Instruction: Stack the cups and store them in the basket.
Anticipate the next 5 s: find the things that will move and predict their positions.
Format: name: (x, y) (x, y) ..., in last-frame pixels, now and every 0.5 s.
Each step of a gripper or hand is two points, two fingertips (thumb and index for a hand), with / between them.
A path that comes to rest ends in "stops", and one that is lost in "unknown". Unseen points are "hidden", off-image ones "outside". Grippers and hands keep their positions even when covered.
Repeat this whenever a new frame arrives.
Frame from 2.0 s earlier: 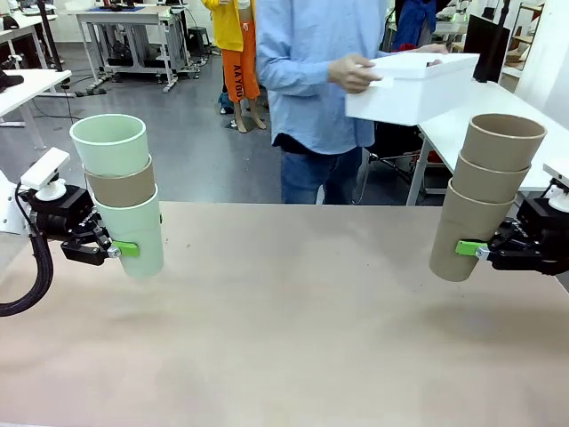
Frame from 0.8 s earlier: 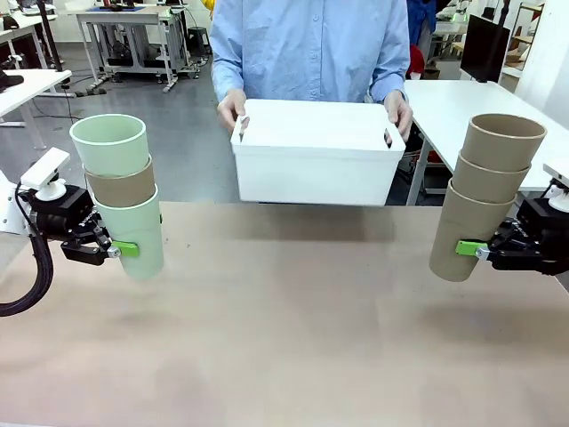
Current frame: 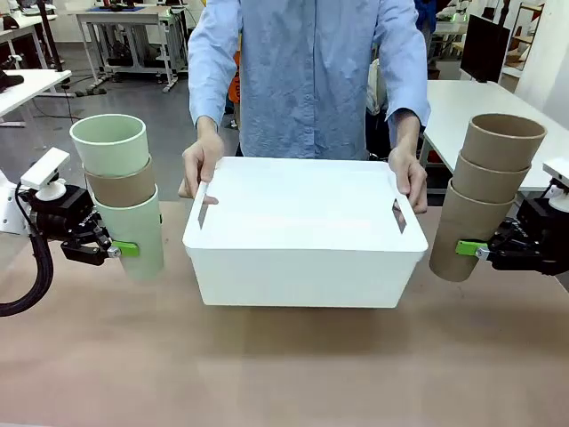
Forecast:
white plastic basket: (304, 230) (309, 240) (301, 240) (304, 241) stops
light green cup: (132, 231) (132, 231) (132, 231) (132, 231) (132, 231) (132, 217) (134, 183) (146, 162) (198, 199) (250, 237) (263, 255)
brown cup: (122, 194) (122, 194) (122, 194) (122, 194) (122, 194) (125, 176) (134, 130) (155, 104) (222, 157) (290, 211) (305, 236)
light green cup: (112, 157) (112, 157) (112, 157) (112, 157) (112, 157) (118, 137) (134, 84) (162, 56) (242, 124) (322, 191) (337, 225)
hand on the left: (205, 180)/(194, 196) (203, 189)/(193, 206) (197, 192)/(186, 206) (198, 203)/(188, 213) (201, 214)/(192, 222) (202, 222)/(194, 228) stops
hand on the right: (405, 191)/(413, 206) (407, 193)/(414, 206) (404, 194)/(411, 207) (405, 188)/(413, 201) (406, 181)/(415, 193) (406, 176)/(415, 188) stops
robot's left gripper: (140, 250)/(162, 219) (140, 250)/(162, 219) (140, 250)/(162, 219) (140, 250)/(162, 219) (140, 250)/(162, 219) (138, 248)/(160, 217) (108, 193)/(139, 167) (161, 182)/(190, 161) (233, 229)/(249, 206) (257, 261)/(267, 238) (272, 282)/(278, 258)

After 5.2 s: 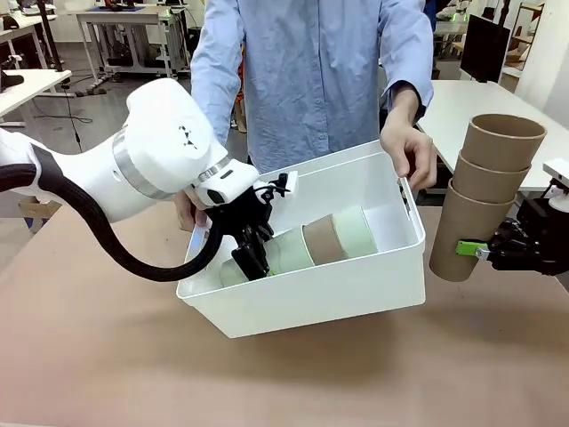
white plastic basket: (308, 242) (311, 238) (311, 239) (309, 235) (304, 230) (298, 225) (300, 225) (298, 226) (291, 225) (284, 224) (283, 227)
light green cup: (268, 262) (269, 262) (264, 282) (261, 278) (257, 265) (255, 255) (257, 254) (261, 254) (264, 253) (268, 253) (269, 256)
brown cup: (310, 246) (312, 247) (303, 270) (302, 265) (300, 256) (297, 251) (300, 251) (306, 255) (315, 260) (323, 265) (324, 268)
light green cup: (342, 237) (342, 239) (335, 264) (334, 258) (331, 252) (329, 249) (333, 249) (339, 255) (347, 264) (356, 273) (358, 277)
brown cup: (468, 232) (468, 232) (468, 232) (468, 232) (468, 232) (468, 232) (468, 232) (469, 230) (470, 226) (472, 222) (447, 185)
brown cup: (485, 189) (485, 189) (485, 189) (485, 189) (485, 189) (485, 189) (485, 189) (487, 187) (489, 182) (491, 178) (453, 133)
brown cup: (500, 153) (500, 153) (500, 153) (500, 153) (500, 153) (500, 153) (500, 153) (501, 150) (504, 145) (506, 141) (458, 93)
hand on the left: (201, 223)/(191, 230) (203, 221)/(194, 227) (208, 225)/(199, 231) (204, 216)/(196, 224) (195, 196)/(188, 204) (189, 179)/(180, 186) (191, 175)/(182, 182) (193, 165)/(184, 174) (196, 150)/(185, 161) (198, 136)/(186, 147) (197, 136)/(186, 149)
hand on the right: (403, 174)/(412, 188) (405, 170)/(413, 183) (400, 181)/(408, 192) (401, 176)/(409, 188) (408, 176)/(415, 186) (409, 178)/(416, 188) (412, 181)/(419, 190) (410, 190)/(417, 199) (405, 204)/(411, 212) (400, 217)/(406, 225) (399, 222)/(405, 230)
robot's left gripper: (277, 289)/(282, 264) (278, 293)/(283, 265) (272, 286)/(278, 257) (216, 230)/(234, 205) (65, 174)/(104, 147) (30, 185)/(67, 154) stops
robot's right gripper: (439, 222)/(455, 246) (439, 222)/(455, 246) (439, 222)/(455, 246) (439, 222)/(455, 246) (439, 222)/(455, 246) (439, 222)/(455, 246) (439, 222)/(455, 246) (439, 222)/(455, 246) (439, 222)/(455, 246) (442, 216)/(457, 241) (460, 149)/(473, 170)

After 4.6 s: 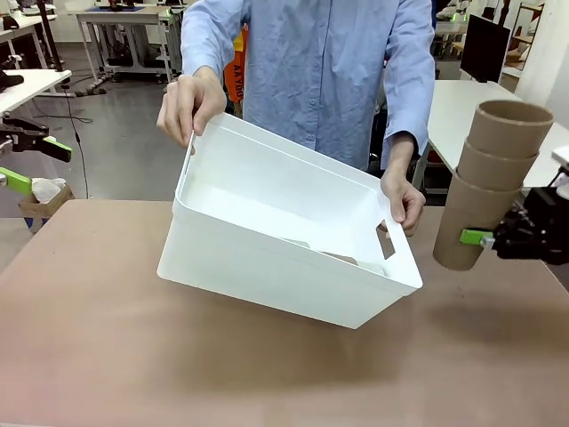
white plastic basket: (283, 224) (283, 228) (283, 231) (283, 232) (281, 229) (281, 225) (283, 223) (283, 220) (281, 217) (280, 214) (280, 211)
light green cup: (357, 275) (358, 278) (359, 281) (360, 283) (358, 280) (358, 275) (359, 273) (359, 270) (356, 266) (354, 262) (352, 253)
brown cup: (472, 222) (441, 176) (404, 145) (352, 174) (337, 183) (330, 202) (318, 213) (315, 216) (319, 219) (322, 223) (325, 221)
brown cup: (492, 177) (444, 122) (390, 89) (322, 133) (304, 148) (295, 173) (279, 193) (276, 197) (279, 200) (282, 203) (283, 206)
brown cup: (507, 140) (446, 81) (379, 47) (301, 104) (281, 124) (269, 154) (251, 178) (247, 184) (250, 188) (253, 192) (254, 197)
hand on the left: (198, 133)/(187, 144) (197, 137)/(186, 150) (196, 142)/(185, 155) (195, 143)/(185, 156) (194, 140)/(183, 154) (194, 136)/(184, 149) (197, 134)/(187, 146) (198, 132)/(188, 144) (196, 129)/(187, 141) (195, 127)/(186, 137) (189, 131)/(179, 139)
hand on the right: (399, 220)/(405, 228) (399, 223)/(405, 231) (399, 225)/(405, 234) (400, 226)/(405, 235) (398, 224)/(404, 233) (397, 219)/(402, 229) (398, 217)/(404, 227) (397, 215)/(403, 225) (395, 211)/(401, 221) (393, 208)/(398, 217) (392, 198)/(397, 207)
robot's right gripper: (446, 206)/(461, 231) (455, 138)/(466, 159) (386, 143)/(381, 164) (342, 177)/(331, 197) (331, 185)/(321, 206) (323, 204)/(315, 232) (312, 207)/(304, 237) (300, 214)/(293, 241) (297, 217)/(289, 245) (300, 200)/(291, 230) (348, 144)/(341, 170)

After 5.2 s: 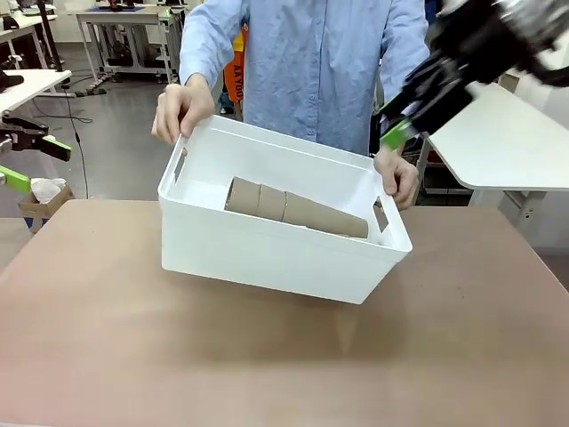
white plastic basket: (281, 210) (293, 211) (293, 209) (292, 206) (293, 188) (294, 153) (298, 135) (296, 131) (317, 127) (368, 112) (408, 103)
light green cup: (351, 248) (365, 236) (366, 234) hidden hidden hidden hidden hidden hidden hidden hidden
brown cup: (326, 219) (340, 210) (340, 207) (339, 206) (338, 186) (323, 151) hidden (315, 124) (330, 119) (385, 103) hidden
brown cup: (284, 206) (293, 206) (294, 203) (293, 201) (293, 181) (292, 148) hidden (293, 121) (304, 118) (371, 104) hidden
brown cup: (254, 199) (265, 203) (266, 200) (264, 198) (266, 179) (272, 145) hidden (276, 120) (286, 118) (359, 105) hidden
hand on the left: (185, 134)/(175, 141) (189, 156)/(180, 165) (191, 153)/(182, 164) (190, 150)/(182, 161) (195, 133)/(188, 142) (216, 102)/(210, 111) (229, 95)/(222, 103) (230, 95)/(224, 104) (248, 97)/(248, 108) (320, 93)/(318, 102) (386, 88)/(383, 97)
hand on the right: (391, 192)/(397, 201) (400, 171)/(407, 181) (401, 168)/(408, 178) (398, 168)/(406, 177) (397, 149)/(403, 160) (384, 120)/(391, 130) (371, 104)/(379, 113) (364, 100)/(371, 109) (372, 91)/(381, 95) (397, 73)/(406, 75) (415, 66)/(423, 67)
robot's right gripper: (390, 117)/(390, 141) (500, 108)/(526, 129) (515, 134)/(540, 156) stops

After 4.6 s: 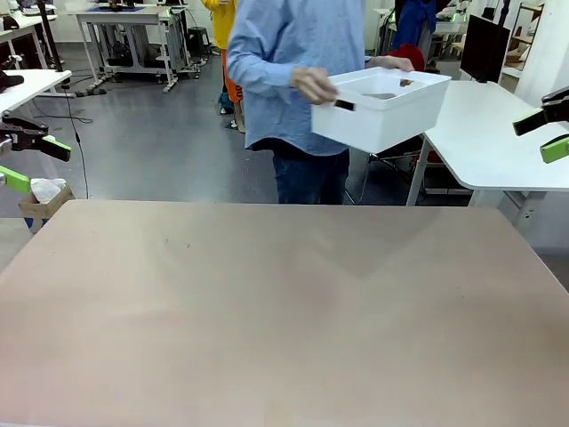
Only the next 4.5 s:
white plastic basket: (380, 109) (415, 101) (451, 94) (477, 99) (486, 107) stops
brown cup: (377, 101) hidden hidden hidden hidden (471, 98) stops
hand on the left: (337, 92)/(334, 100) (398, 87)/(395, 96) (460, 83)/(455, 92) (494, 91)/(489, 101) (500, 102)/(495, 111) (486, 109)/(482, 119) (407, 141)/(403, 151) (354, 159)/(350, 168) (357, 160)/(352, 170) (365, 162)/(359, 173)
hand on the right: (403, 68)/(412, 71) (418, 65)/(426, 66) (432, 61)/(441, 62) (449, 68)/(458, 68) (458, 75)/(467, 75) (443, 80)/(449, 79) outside outside outside outside

